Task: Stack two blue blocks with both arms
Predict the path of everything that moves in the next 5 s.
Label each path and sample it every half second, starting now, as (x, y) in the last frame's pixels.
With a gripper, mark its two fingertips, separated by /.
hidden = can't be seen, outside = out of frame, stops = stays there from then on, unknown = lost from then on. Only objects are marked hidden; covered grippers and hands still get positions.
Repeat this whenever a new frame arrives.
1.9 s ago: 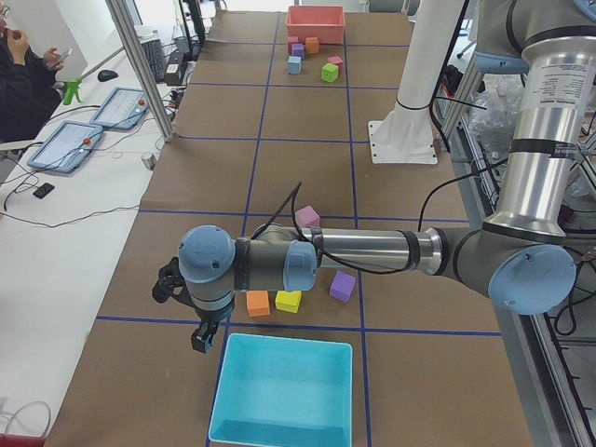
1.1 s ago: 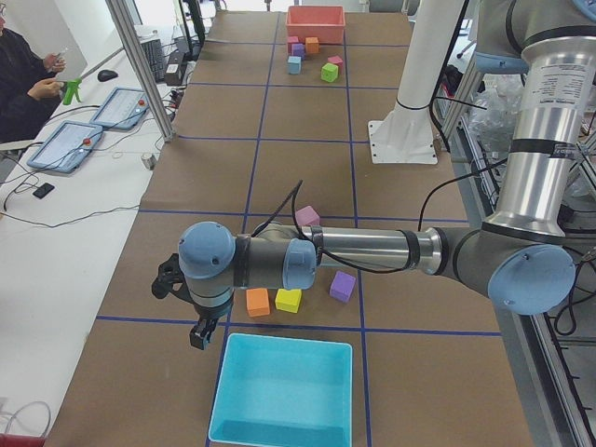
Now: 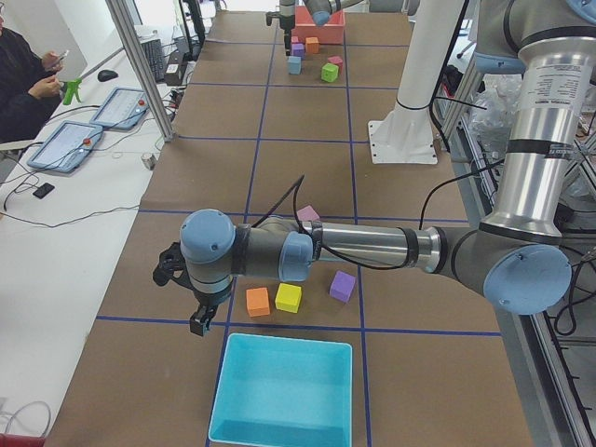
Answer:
light blue block: (294, 65) (294, 65) (294, 65) (294, 65) (294, 65) (293, 68) (290, 75) (286, 81) (287, 90) (293, 102) (300, 115)
robot's left gripper: (206, 327)/(225, 292) (208, 328)/(226, 293) (208, 328)/(226, 293) (208, 328)/(226, 293) (208, 328)/(226, 293) (208, 329)/(226, 294) (207, 328)/(225, 293) (207, 310)/(223, 277) (206, 273)/(218, 244) (221, 248)/(228, 222) (233, 239)/(239, 216)
robot's right gripper: (290, 58)/(290, 50) (292, 64)/(293, 55) (292, 66)/(293, 57) (294, 68)/(294, 60) (295, 70)/(295, 62) (295, 71)/(295, 66) (291, 72)/(292, 67) (282, 83)/(283, 78) (287, 97)/(289, 91) (298, 113)/(300, 107) (302, 122)/(303, 116)

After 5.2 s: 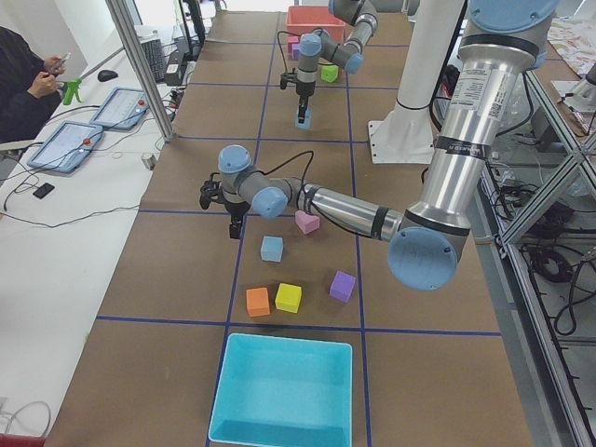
light blue block: (303, 119) (300, 123) (297, 126) (295, 129) (294, 131) stops
robot's left gripper: (237, 238)/(242, 216) (250, 244)/(254, 222) (257, 249)/(261, 227) (260, 251)/(264, 229) (262, 254)/(265, 232) (263, 255)/(266, 233) (263, 256)/(266, 234) (264, 258)/(268, 236) (266, 258)/(269, 237) stops
robot's right gripper: (302, 124)/(303, 117) (297, 130)/(298, 123) (296, 132)/(296, 125) (294, 134)/(294, 127) (292, 136)/(293, 129) (292, 137)/(293, 129) (289, 136)/(291, 124) (266, 105)/(269, 95) (250, 52)/(251, 43) (245, 15)/(244, 7) outside

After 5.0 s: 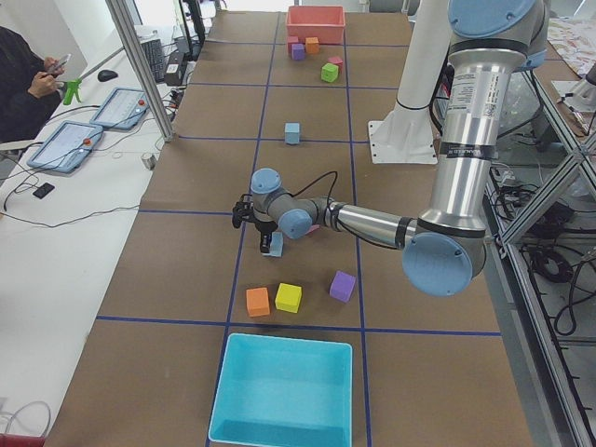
light blue block: (272, 244) (265, 193) (271, 152) (278, 137) (285, 128) (291, 119) stops
robot's left gripper: (266, 254)/(269, 240) (261, 214)/(263, 202) (265, 157)/(266, 146) (285, 133)/(285, 124) (291, 122)/(291, 114) (288, 122)/(288, 115) (287, 128)/(287, 120) (289, 128)/(289, 120) (289, 128)/(290, 121) (288, 132)/(289, 120) (283, 118)/(285, 104)

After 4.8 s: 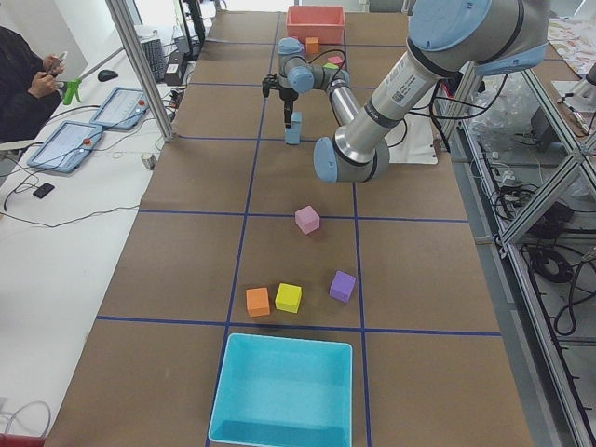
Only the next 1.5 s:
robot's left gripper: (288, 126)/(289, 112) (266, 110)/(271, 95) (219, 143)/(231, 126) (204, 217)/(223, 192)

